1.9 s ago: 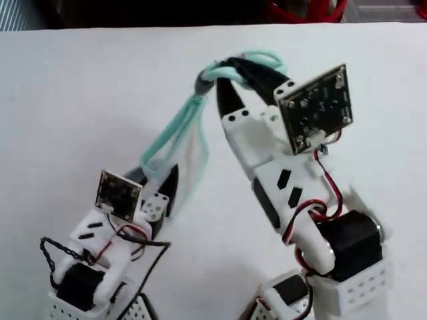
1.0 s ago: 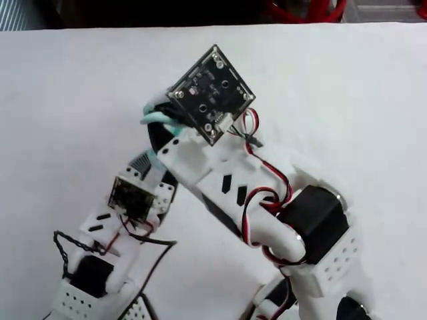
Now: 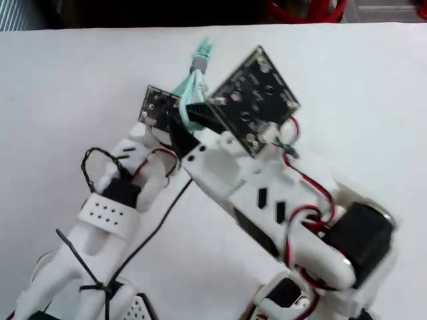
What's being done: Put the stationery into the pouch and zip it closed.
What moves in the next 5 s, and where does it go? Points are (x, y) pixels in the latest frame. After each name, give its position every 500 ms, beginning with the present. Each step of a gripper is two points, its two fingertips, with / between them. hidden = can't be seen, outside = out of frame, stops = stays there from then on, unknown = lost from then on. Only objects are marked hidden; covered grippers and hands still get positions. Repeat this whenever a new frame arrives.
translucent pouch with teal trim: (188, 85) (193, 70) (194, 70) (196, 68) (189, 66) (186, 73) (187, 85) (188, 94) (189, 100) (189, 106) (190, 108)
left gripper: (182, 93)/(189, 95) (185, 72)/(191, 75) (185, 71)/(192, 74) (189, 69)/(195, 72) (183, 64)/(190, 67) (180, 71)/(187, 74) (181, 87)/(188, 90) (181, 99)/(189, 103) (181, 105)/(189, 108) (181, 110)/(189, 113) (183, 113)/(190, 116)
right gripper: (168, 113)/(176, 106) (172, 136)/(179, 129) (138, 175)/(143, 167) (140, 212)/(147, 198) (185, 230)/(188, 217) (220, 197)/(228, 186) (220, 139)/(240, 128) (213, 109)/(240, 95) (196, 123)/(221, 101) (180, 137)/(201, 106) (170, 139)/(183, 117)

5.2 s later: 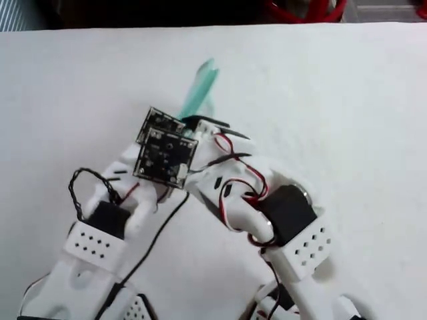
left gripper: (183, 113)/(191, 117) (187, 119)/(193, 122) (180, 121)/(187, 124) (179, 121)/(186, 124) (179, 121)/(186, 124) (179, 121)/(186, 124) (179, 121)/(186, 124) (179, 121)/(186, 124) (177, 120)/(185, 123) (178, 120)/(185, 123) (176, 123)/(192, 132)
right gripper: (168, 136)/(175, 123) (177, 153)/(181, 147) (168, 162)/(173, 155) (173, 167)/(177, 160) (183, 151)/(203, 119) (177, 158)/(187, 141) (175, 170)/(179, 161) (181, 174)/(189, 158) (183, 161)/(196, 138) (187, 149)/(194, 137) (200, 152)/(206, 144)

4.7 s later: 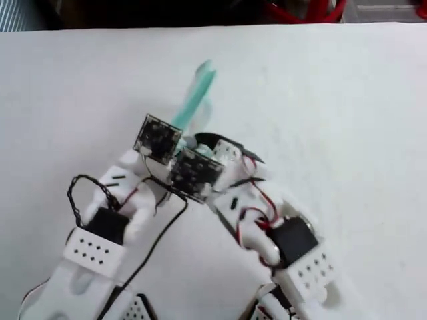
translucent pouch with teal trim: (189, 113) (197, 115) (206, 121) (214, 127) (217, 129) (216, 127) (218, 134) (225, 159) (232, 153) (236, 155) (235, 156)
left gripper: (179, 121)/(186, 124) (175, 125)/(196, 138) (169, 133)/(194, 146) (164, 141)/(193, 153) (165, 139)/(194, 152) (158, 136)/(186, 149) (166, 141)/(191, 157) (199, 156)/(219, 183) (223, 170)/(237, 197) (228, 169)/(237, 190) (228, 170)/(237, 191)
right gripper: (189, 144)/(195, 136) (207, 158)/(214, 150) (211, 147)/(218, 141) (215, 136)/(221, 132) (218, 134)/(223, 130) (225, 143)/(231, 139) (240, 145)/(246, 141) (260, 150)/(267, 147) (269, 152)/(276, 148) (278, 156)/(290, 151) (273, 175)/(297, 170)

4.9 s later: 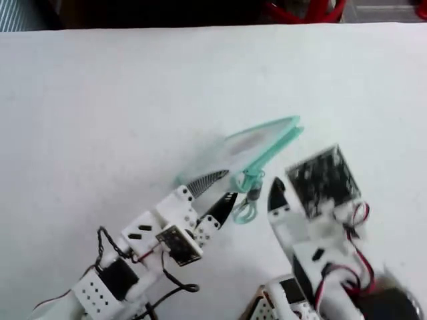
translucent pouch with teal trim: (236, 156) (232, 154) (228, 151) (225, 150) (225, 151) (223, 149) (211, 138) (199, 127) (178, 113) (139, 93) (174, 110)
left gripper: (229, 171)/(238, 192) (223, 166)/(233, 186) (218, 160)/(228, 180) (215, 157)/(225, 177) (216, 158)/(226, 177) (213, 157)/(223, 175) (199, 149)/(210, 165) (185, 141)/(196, 155) (162, 128)/(174, 138) (127, 102)/(138, 107) (173, 110)/(181, 119)
right gripper: (277, 177)/(301, 172) (259, 170)/(282, 163) (242, 164)/(262, 155) (230, 159)/(248, 150) (226, 159)/(236, 152) (234, 157)/(241, 153) (271, 151)/(278, 148) (308, 144)/(314, 144) (333, 144)/(339, 144) (312, 161)/(318, 162) (304, 161)/(310, 161)

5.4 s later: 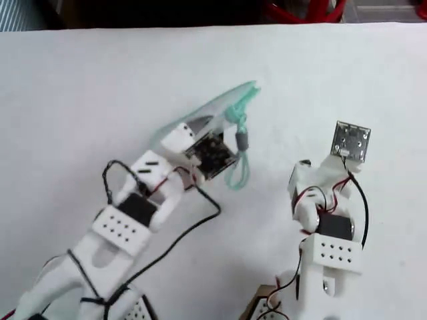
translucent pouch with teal trim: (205, 125) (204, 139) (204, 152) (207, 157) (209, 160) stops
left gripper: (214, 116)/(221, 124) (227, 130)/(233, 137) (239, 142)/(244, 149) (244, 147)/(249, 155) (245, 147)/(252, 160) (173, 144)/(180, 153) (84, 141)/(89, 143) (34, 179)/(39, 180) (89, 174)/(93, 175) (139, 183)/(143, 185) (126, 196)/(130, 198)
right gripper: (304, 161)/(310, 161) (307, 161)/(313, 162) (309, 161)/(315, 162) (309, 161)/(315, 162) (309, 161)/(315, 162) (300, 159)/(306, 159) (289, 155)/(295, 154) (300, 168)/(306, 167) (306, 185)/(312, 183) (266, 189)/(271, 186) (272, 204)/(277, 202)

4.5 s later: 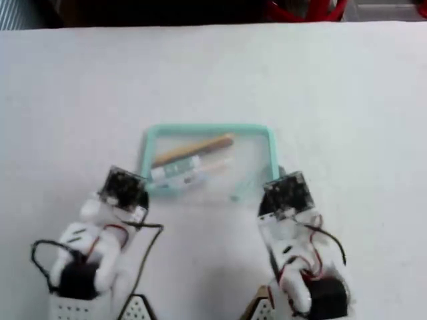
left gripper: (139, 183)/(143, 185) (126, 196)/(130, 198) (113, 209)/(117, 211) (100, 215)/(105, 215) stops
right gripper: (266, 189)/(271, 186) (272, 204)/(277, 202) (278, 220)/(283, 219) (280, 223)/(286, 221) stops

